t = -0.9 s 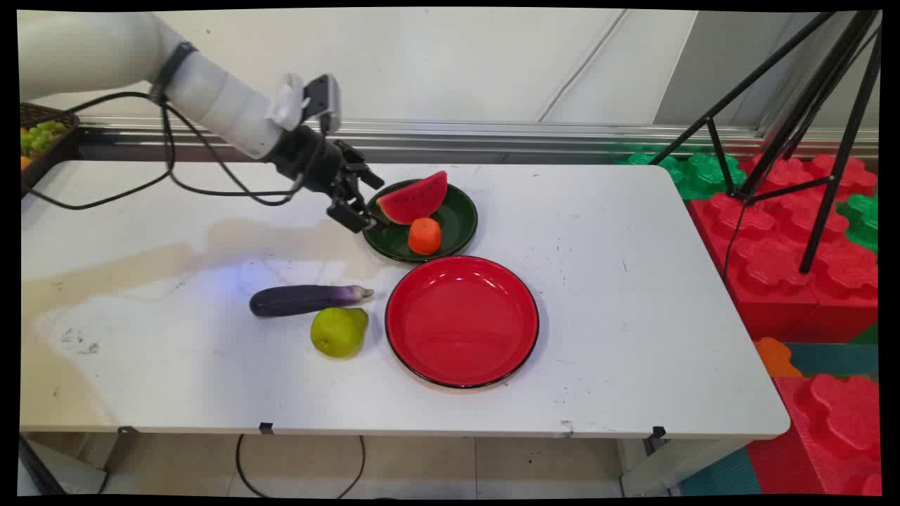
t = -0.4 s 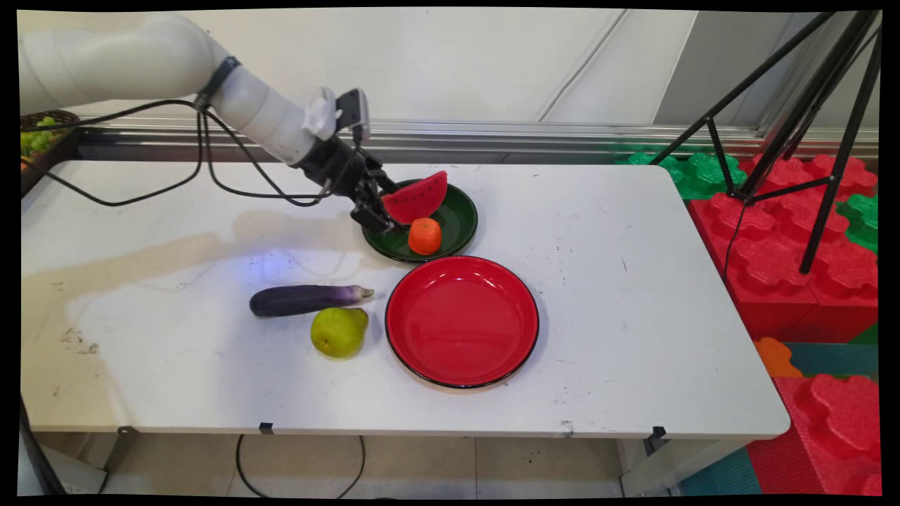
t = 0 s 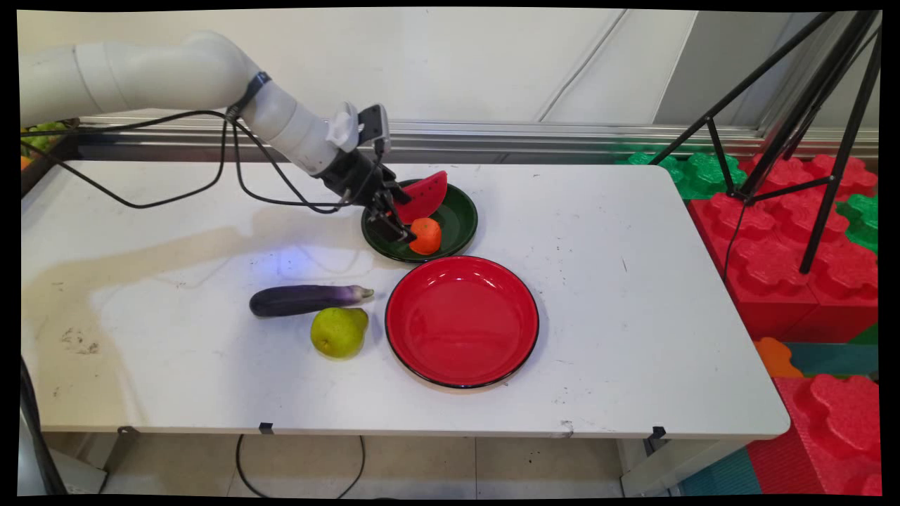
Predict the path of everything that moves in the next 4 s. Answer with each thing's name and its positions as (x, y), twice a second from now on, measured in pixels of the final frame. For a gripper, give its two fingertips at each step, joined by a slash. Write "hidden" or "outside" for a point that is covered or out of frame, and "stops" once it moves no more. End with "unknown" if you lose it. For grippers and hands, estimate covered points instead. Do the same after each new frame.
orange: (425, 236) (425, 236) (425, 236) (427, 234) (420, 220) (387, 221) (350, 224) (330, 242) (312, 261)
watermelon slice: (415, 200) (419, 196) (420, 184) (426, 181) (425, 190) stops
robot gripper: (413, 239)/(409, 200) (421, 246)/(418, 209) (430, 246)/(426, 218) (434, 242)/(429, 219) (427, 228)/(422, 206) (393, 230)/(390, 206) (355, 234)/(355, 209) (335, 252)/(336, 226) (316, 271)/(319, 246)

